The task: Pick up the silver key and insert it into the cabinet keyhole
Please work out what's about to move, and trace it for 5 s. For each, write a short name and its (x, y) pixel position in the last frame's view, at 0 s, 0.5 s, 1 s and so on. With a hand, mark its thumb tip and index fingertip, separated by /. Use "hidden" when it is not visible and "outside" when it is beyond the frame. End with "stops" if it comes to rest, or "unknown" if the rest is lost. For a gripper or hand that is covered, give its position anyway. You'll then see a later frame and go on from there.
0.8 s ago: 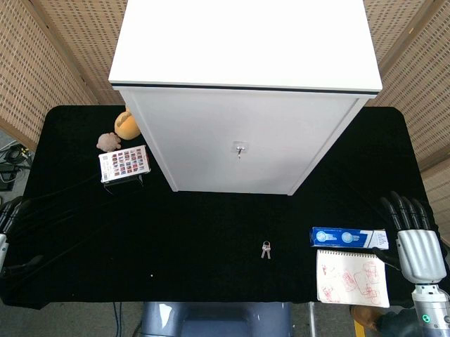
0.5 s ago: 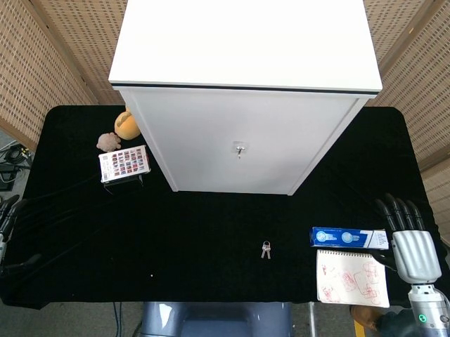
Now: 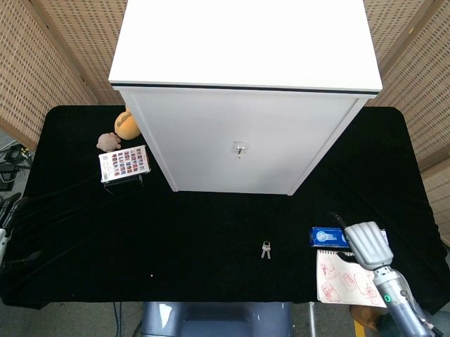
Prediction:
right robot hand: (338, 253)/(330, 213) (299, 253)/(295, 234) (279, 251)/(275, 239) (268, 248)/(265, 240) (265, 246)/(264, 241) (264, 246)/(264, 242) (266, 246)/(265, 243) (266, 246)/(265, 243) (265, 246)/(263, 243) (262, 246)/(261, 242) (259, 246)/(257, 241)

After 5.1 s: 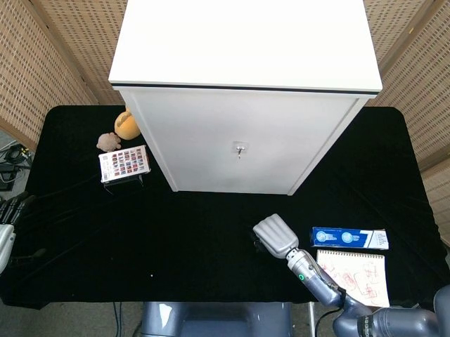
left robot hand: (46, 250)/(35, 197) (45, 250)/(35, 197) (44, 248)/(33, 195) (42, 247)/(30, 194) (39, 245)/(25, 192) stops
right robot hand: (258, 246)/(256, 241) (257, 241)/(253, 234) (257, 225)/(252, 218) (254, 208)/(247, 201) (249, 184)/(243, 176) (241, 179)/(235, 172) (236, 176)/(230, 169) (233, 170)/(227, 163) (231, 168)/(225, 161) (231, 167)/(225, 159) (233, 164)/(226, 153)

